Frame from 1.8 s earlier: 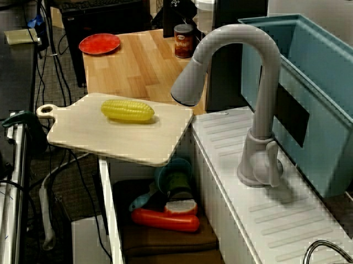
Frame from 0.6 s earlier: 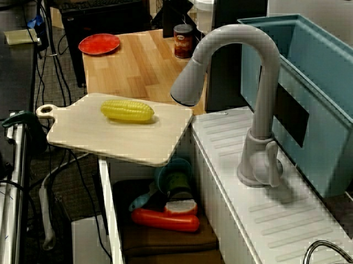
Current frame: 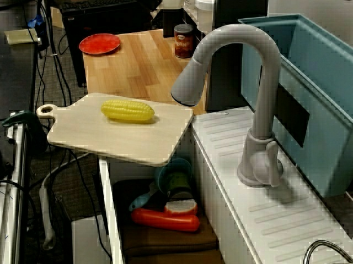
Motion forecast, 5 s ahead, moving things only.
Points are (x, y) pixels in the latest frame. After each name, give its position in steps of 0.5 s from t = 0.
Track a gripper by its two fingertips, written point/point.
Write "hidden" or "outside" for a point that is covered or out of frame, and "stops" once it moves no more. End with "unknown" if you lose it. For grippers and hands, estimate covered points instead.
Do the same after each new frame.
cream plastic milk jug: (171, 1) (154, 2) (142, 7) (146, 27) (154, 48) (157, 67) (159, 76) stops
black robot gripper: (157, 5)/(161, 0) (141, 9)/(145, 0) (131, 23)/(136, 10) (136, 51)/(142, 37) (143, 70)/(148, 56) (145, 86)/(150, 70) (147, 93)/(152, 76) (148, 96)/(153, 78) stops

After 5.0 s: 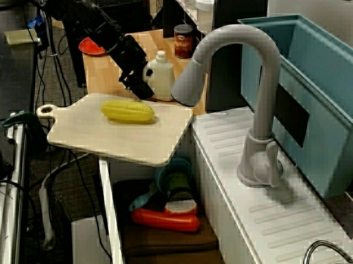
black robot gripper: (149, 96)/(153, 77) (148, 96)/(151, 75) (146, 96)/(150, 74) (140, 93)/(148, 74) (131, 84)/(140, 71) (120, 78)/(132, 65) (109, 73)/(122, 59) (101, 75)/(115, 60) (96, 80)/(111, 64) (102, 98)/(117, 80) (109, 101)/(125, 82)

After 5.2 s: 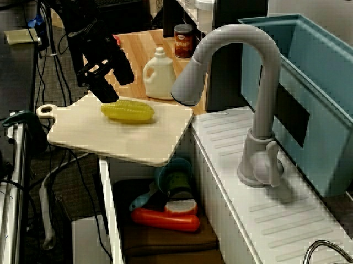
yellow toy corn cob: (127, 111) (127, 111) (127, 111) (128, 111) (129, 113) (124, 107) (121, 85) (119, 70) (114, 47) (119, 48) (123, 50)
black robot gripper: (112, 101)/(128, 82) (119, 111)/(133, 91) (119, 117)/(133, 97) (119, 121)/(134, 102) (123, 128)/(136, 108) (116, 120)/(129, 103) (113, 98)/(126, 80) (112, 83)/(123, 66) (109, 59)/(117, 42) (115, 61)/(122, 43) (120, 62)/(126, 45)

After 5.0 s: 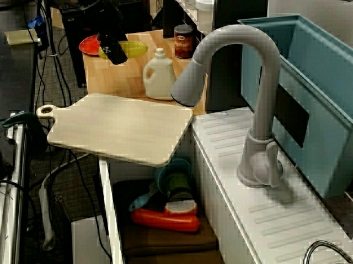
yellow toy corn cob: (123, 50) (132, 51) (141, 53) (148, 55) (149, 56) (148, 65) (148, 69) stops
black robot gripper: (120, 62)/(126, 45) (129, 64)/(133, 46) (139, 66)/(141, 48) (146, 67)/(147, 49) (148, 69)/(148, 51) (147, 73)/(149, 55) (146, 79)/(147, 60) (139, 75)/(143, 60) (132, 66)/(135, 54) (127, 58)/(129, 46) (129, 52)/(128, 40)

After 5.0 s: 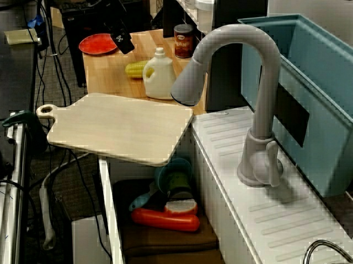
cream plastic milk jug: (159, 76) (159, 76) (159, 76) (159, 76) (159, 76) (159, 76) (159, 76) (159, 76) (159, 76) (156, 96) (156, 101)
black robot gripper: (129, 52)/(128, 40) (130, 44)/(129, 32) (130, 43)/(129, 31) (133, 50)/(132, 38) (148, 53)/(147, 40) (157, 54)/(157, 42) (162, 48)/(161, 37) (156, 58)/(156, 46) (149, 67)/(151, 55) (147, 79)/(146, 67) (137, 81)/(137, 69)

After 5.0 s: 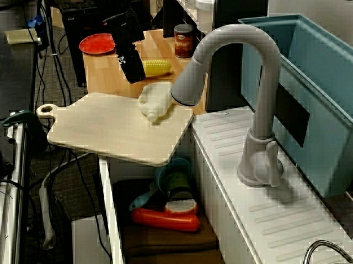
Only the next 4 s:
cream plastic milk jug: (156, 101) (156, 101) (156, 101) (156, 101) (156, 101) (156, 101) (156, 101) (154, 106) (152, 116)
black robot gripper: (137, 81)/(137, 69) (136, 74)/(136, 62) (131, 75)/(137, 68) (141, 74)/(145, 64) (150, 73)/(153, 61) (156, 75)/(159, 64) (161, 80)/(163, 70) (160, 87)/(164, 77) (155, 97)/(161, 87)

